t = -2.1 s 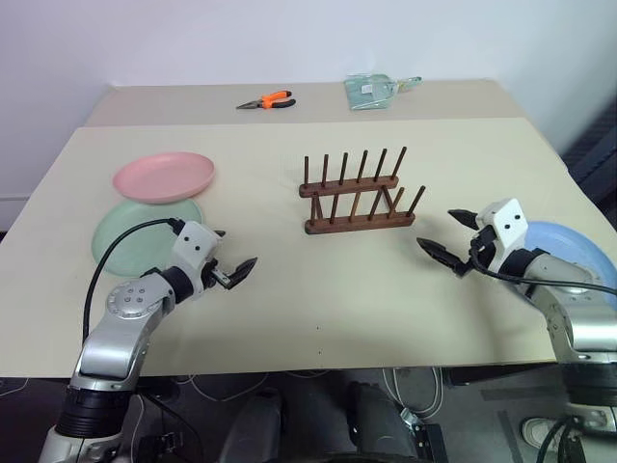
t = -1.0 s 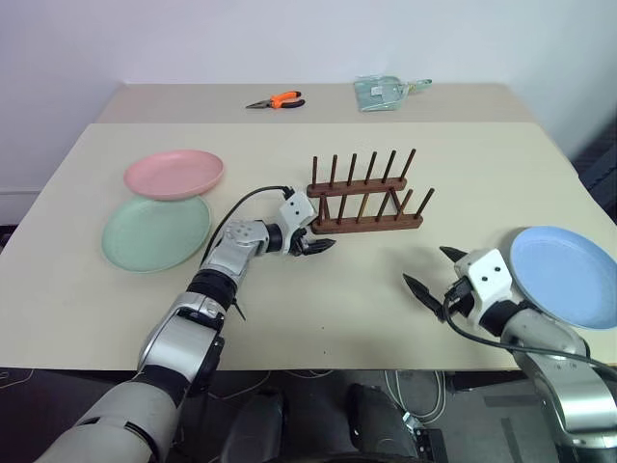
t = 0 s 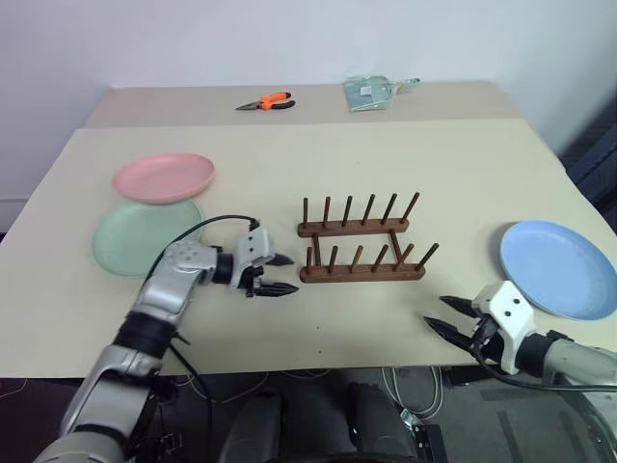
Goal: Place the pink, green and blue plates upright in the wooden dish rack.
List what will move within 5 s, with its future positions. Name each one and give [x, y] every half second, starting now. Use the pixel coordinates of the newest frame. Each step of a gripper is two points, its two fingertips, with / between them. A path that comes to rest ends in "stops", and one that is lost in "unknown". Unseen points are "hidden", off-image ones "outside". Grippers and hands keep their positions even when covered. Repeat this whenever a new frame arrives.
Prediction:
wooden dish rack: [362, 243] [368, 228] [366, 214] [364, 210] stops
pink plate: [170, 176] [170, 176] [170, 176] [170, 176] [178, 157] [271, 101] [387, 91] [433, 74] [445, 90] [425, 142] [426, 176]
left gripper: [300, 288]/[295, 262] [328, 269]/[324, 258] [256, 229]/[248, 219] [174, 196]/[163, 183] [164, 190]/[154, 179] [236, 144]/[223, 139] [299, 147]/[287, 140] [290, 192]/[268, 178] [297, 252]/[275, 226] [313, 269]/[293, 240] [305, 262]/[283, 234]
right gripper: [423, 316]/[439, 297] [401, 267]/[420, 258] [385, 262]/[403, 244] [363, 268]/[384, 238] [359, 266]/[382, 230] [363, 234]/[380, 194] [371, 177]/[380, 148] [422, 114]/[442, 104] [443, 94]/[471, 95] [433, 126]/[457, 126] [437, 128]/[454, 123]

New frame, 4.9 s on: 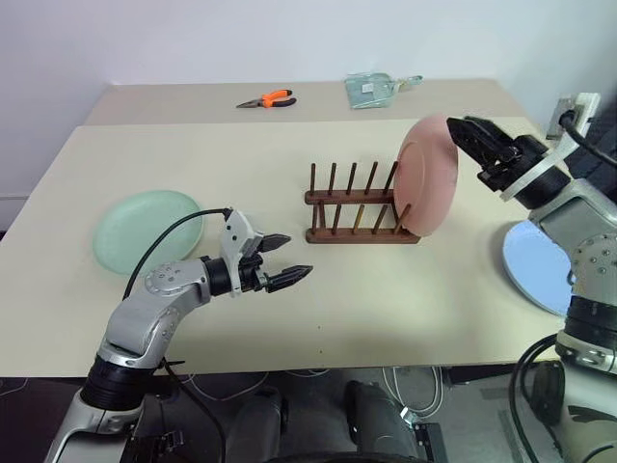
green plate: [151, 232] [176, 210] [200, 188] [253, 148] [301, 120] [360, 81] [374, 136] [378, 175] [383, 177] [378, 177] [376, 176]
blue plate: [564, 272] [564, 272] [564, 272] [564, 272] [564, 272] [564, 272] [564, 272] [564, 272] [564, 272] [543, 244] [439, 107]
left gripper: [313, 267]/[291, 238] [271, 243]/[248, 215] [229, 218]/[205, 191] [221, 183]/[199, 143] [188, 116]/[161, 110] [199, 139]/[166, 139] [281, 226]/[257, 210] [317, 264]/[298, 241] [330, 273]/[313, 247] [329, 273]/[312, 248] [313, 265]/[295, 242]
right gripper: [447, 119]/[465, 117] [397, 165]/[413, 146] [347, 212]/[362, 175] [300, 238]/[312, 184] [314, 189]/[330, 165] [353, 129]/[379, 129] [366, 140]/[394, 143] [390, 164]/[430, 148] [502, 215]/[554, 196] [497, 241]/[515, 230] [443, 90]/[464, 86]

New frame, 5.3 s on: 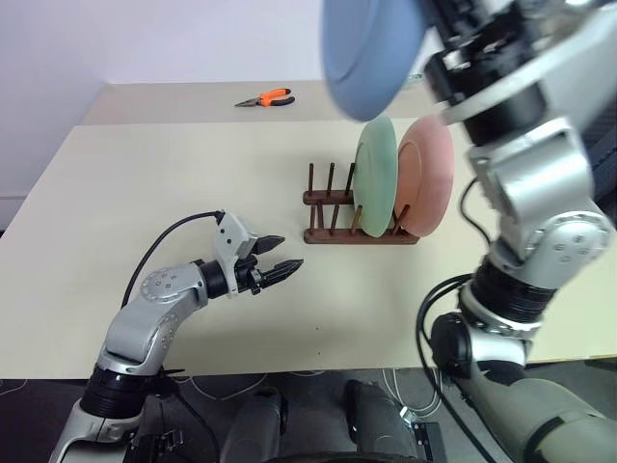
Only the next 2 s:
blue plate: [376, 24] [326, 121] [338, 132] [333, 156] [326, 175]
right gripper: [410, 0]/[434, 0] [332, 75]/[351, 76] [339, 85]/[359, 87] [333, 80]/[351, 80] [320, 78]/[350, 73]

